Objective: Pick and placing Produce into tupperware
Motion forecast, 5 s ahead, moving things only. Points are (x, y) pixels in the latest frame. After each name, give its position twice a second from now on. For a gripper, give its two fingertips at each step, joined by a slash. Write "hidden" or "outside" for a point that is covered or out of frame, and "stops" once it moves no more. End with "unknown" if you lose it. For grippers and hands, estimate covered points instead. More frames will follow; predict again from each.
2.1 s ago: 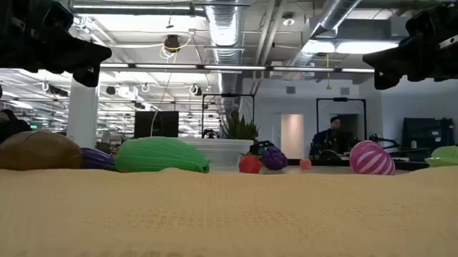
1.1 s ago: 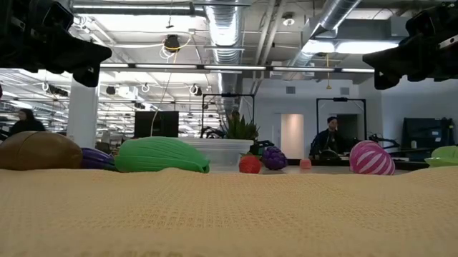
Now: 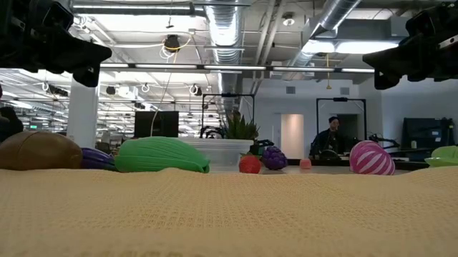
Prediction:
robot's left gripper: (110, 55)/(110, 55) (110, 55)/(110, 55) (110, 55)/(110, 55) (111, 48)/(111, 48) (115, 47)/(115, 47) (118, 57)/(118, 57) outside outside (110, 2)/(110, 2) (114, 14)/(114, 14) (116, 21)/(116, 21)
robot's right gripper: (363, 60)/(363, 60) (363, 60)/(363, 60) (363, 60)/(363, 60) (363, 60)/(363, 60) (363, 60)/(363, 60) (363, 60)/(363, 60) (363, 60)/(363, 60) (363, 60)/(363, 60) (363, 60)/(363, 60) (363, 60)/(363, 60) (362, 47)/(362, 47)

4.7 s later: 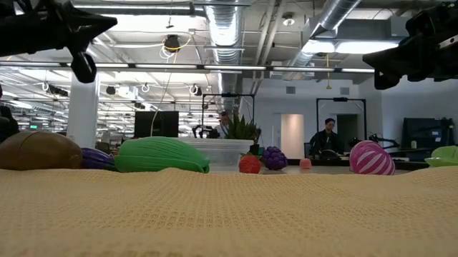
robot's left gripper: (117, 23)/(117, 23) (119, 26)/(119, 26) (119, 26)/(119, 26) (122, 39)/(122, 39) (123, 57)/(123, 57) (123, 68)/(123, 68) (125, 57)/(125, 57) (127, 29)/(127, 29) (127, 27)/(127, 27) (130, 33)/(130, 33) outside
robot's right gripper: (363, 60)/(363, 60) (363, 38)/(363, 38) (365, 28)/(365, 28) (361, 34)/(361, 34) (354, 53)/(354, 53) (353, 55)/(353, 55) (354, 36)/(354, 36) (352, 28)/(352, 28) (353, 28)/(353, 28) (348, 38)/(348, 38) (355, 16)/(355, 16)

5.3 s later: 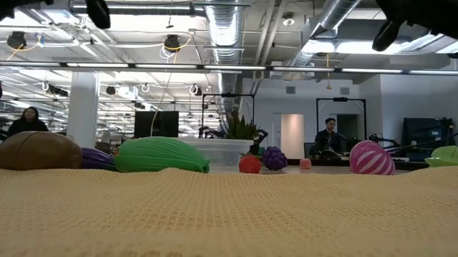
robot's left gripper: outside outside outside outside (171, 16)/outside (151, 52)/(150, 43) (140, 49)/(139, 44) (138, 57)/(138, 53) (136, 63)/(136, 60) stops
robot's right gripper: outside (341, 7)/(341, 7) (335, 13)/(335, 13) outside outside/(314, 18) (303, 5)/(300, 20) (318, 37)/(316, 44) (315, 76)/(316, 81) (312, 120)/(319, 123) (305, 135)/(312, 138) (305, 138)/(314, 141)

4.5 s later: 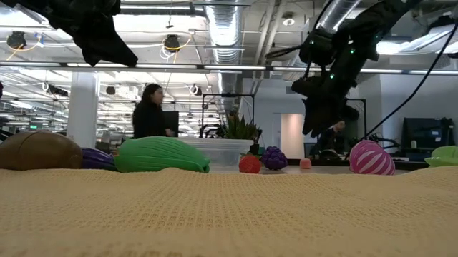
robot's left gripper: (136, 64)/(137, 61) (135, 66)/(136, 63) (136, 66)/(136, 63) (136, 66)/(136, 63) (136, 66)/(137, 63) (136, 66)/(137, 63) (136, 66)/(137, 63) (136, 66)/(137, 63) (136, 66)/(137, 64) (137, 65)/(138, 62) (155, 28)/(156, 24)
robot's right gripper: (305, 135)/(312, 138) (305, 138)/(314, 141) (304, 137)/(316, 142) (297, 133)/(306, 138) (288, 127)/(295, 131) (303, 146)/(312, 149) (298, 153)/(309, 157) (299, 153)/(313, 157) stops

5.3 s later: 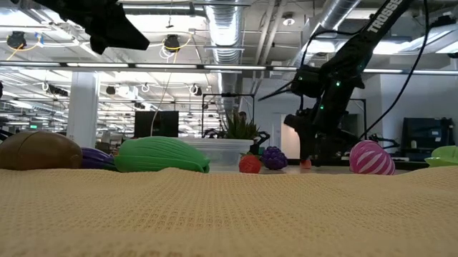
small pink toy fruit: (306, 164) (307, 164) (308, 163) (309, 163) (311, 164) (312, 156) (309, 129) (286, 85) (258, 64) (233, 90) (225, 112)
robot's left gripper: (148, 47)/(149, 45) (147, 48)/(149, 46) (147, 48)/(149, 46) (147, 48)/(149, 46) (147, 49)/(149, 46) (147, 49)/(149, 46) (146, 50)/(148, 47) (146, 50)/(148, 47) (145, 52)/(147, 49) (141, 59)/(143, 56) (141, 59)/(143, 56)
robot's right gripper: (303, 164)/(317, 167) (301, 162)/(315, 165) (300, 162)/(313, 164) (304, 163)/(312, 164) (306, 164)/(312, 165) (308, 157)/(314, 158) (305, 128)/(311, 130) (284, 71)/(288, 77) (252, 60)/(256, 67) (227, 86)/(231, 93) (222, 111)/(227, 117)

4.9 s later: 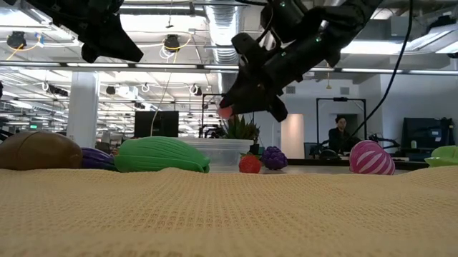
robot's left gripper: (141, 59)/(143, 56) (140, 60)/(142, 58) (137, 65)/(138, 63) (113, 87)/(115, 87) (125, 106)/(127, 107) (144, 109)/(144, 110) (130, 125)/(132, 125) (131, 131)/(133, 131) (127, 131)/(135, 132) (129, 132)/(135, 133) (113, 144)/(114, 145)
robot's right gripper: (221, 107)/(226, 114) (223, 111)/(229, 118) (224, 104)/(232, 114) (244, 38)/(248, 53) (265, 9)/(267, 26) (271, 2)/(272, 20) outside/(276, 14) outside/(278, 9) outside/(281, 15) outside/(281, 15) outside/(277, 12)

